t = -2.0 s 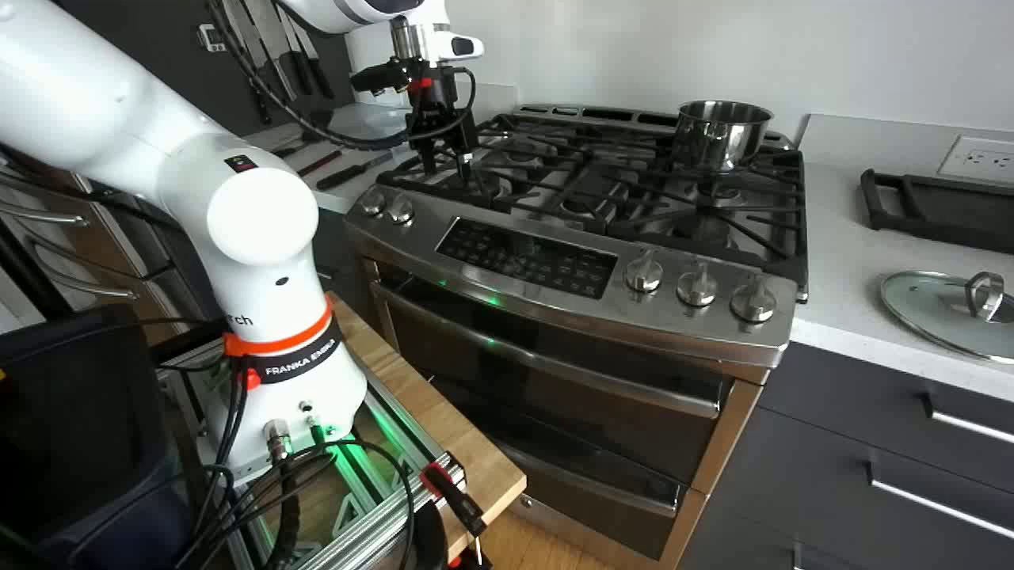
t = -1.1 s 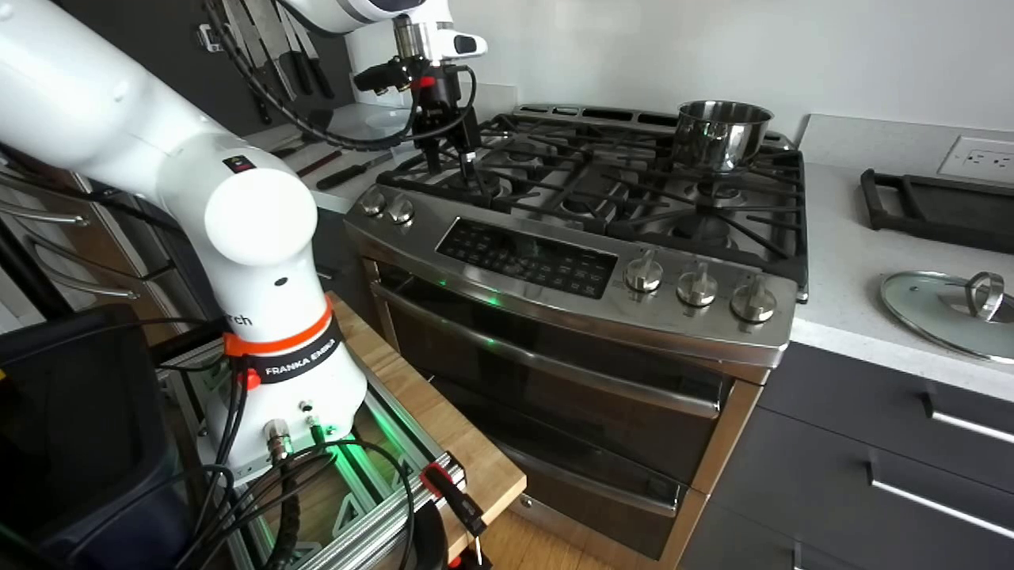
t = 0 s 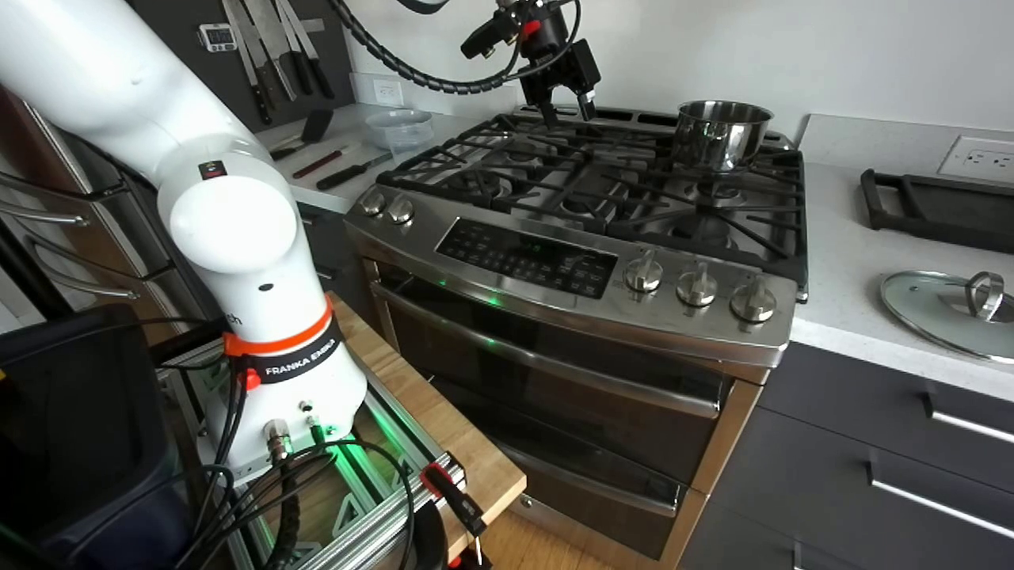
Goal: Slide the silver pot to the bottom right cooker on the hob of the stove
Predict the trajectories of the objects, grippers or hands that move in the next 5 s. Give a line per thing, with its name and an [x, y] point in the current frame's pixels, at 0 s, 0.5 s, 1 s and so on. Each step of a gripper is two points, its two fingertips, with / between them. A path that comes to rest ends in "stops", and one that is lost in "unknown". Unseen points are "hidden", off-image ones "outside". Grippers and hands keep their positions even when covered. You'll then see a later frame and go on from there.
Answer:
gripper: [591, 119]/[556, 128] [593, 118]/[558, 127] [628, 109]/[607, 115] [664, 108]/[651, 107] [674, 103]/[661, 102] [675, 103]/[663, 101] [701, 103]/[690, 97] [698, 108]/[690, 97] [693, 121]/[690, 105] [691, 132]/[692, 113] [693, 140]/[695, 125]

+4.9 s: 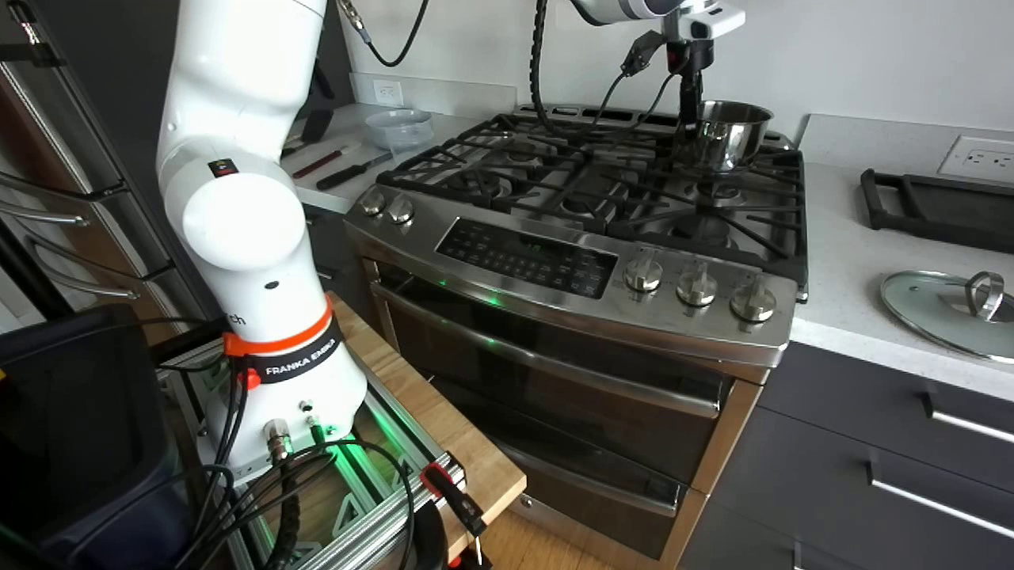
silver pot: [722, 136] [727, 135] [721, 135] [715, 136] [708, 136] [705, 142] [703, 147] [701, 154] [705, 162] [706, 167] [709, 171]
gripper: [692, 140]/[694, 123] [700, 141]/[702, 135] [703, 141]/[704, 140] [702, 141]/[702, 140] [704, 141]/[704, 140] [699, 148]/[699, 146] [691, 156]/[692, 154] [693, 163]/[693, 162] [694, 173]/[695, 171] [690, 178]/[691, 177] [692, 185]/[693, 183]

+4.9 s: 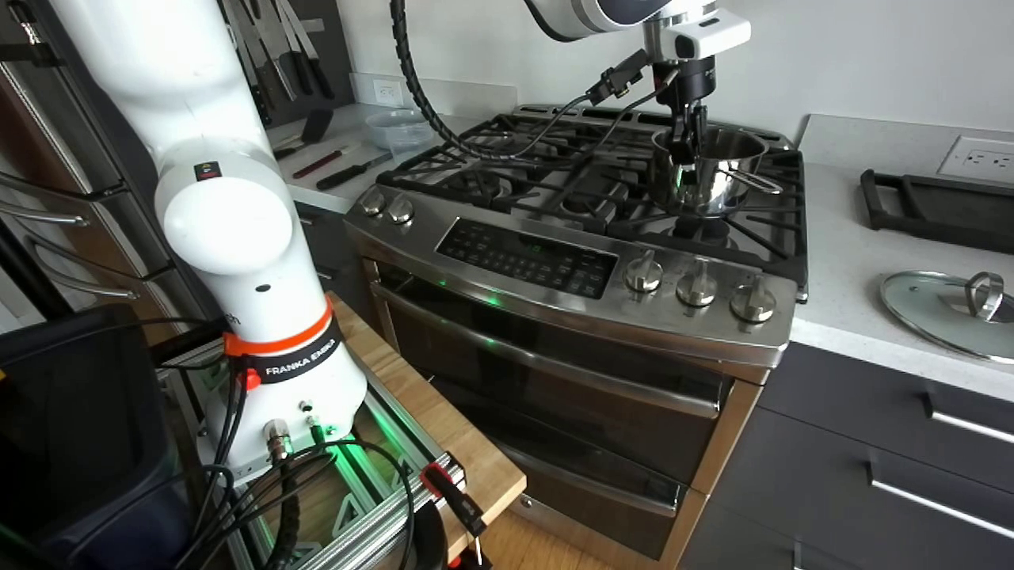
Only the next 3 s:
gripper: [692, 184]/[692, 182] [695, 188]/[696, 186] [689, 200]/[697, 186] [707, 157]/[707, 142] [715, 71]/[699, 74] [691, 13]/[673, 20] outside

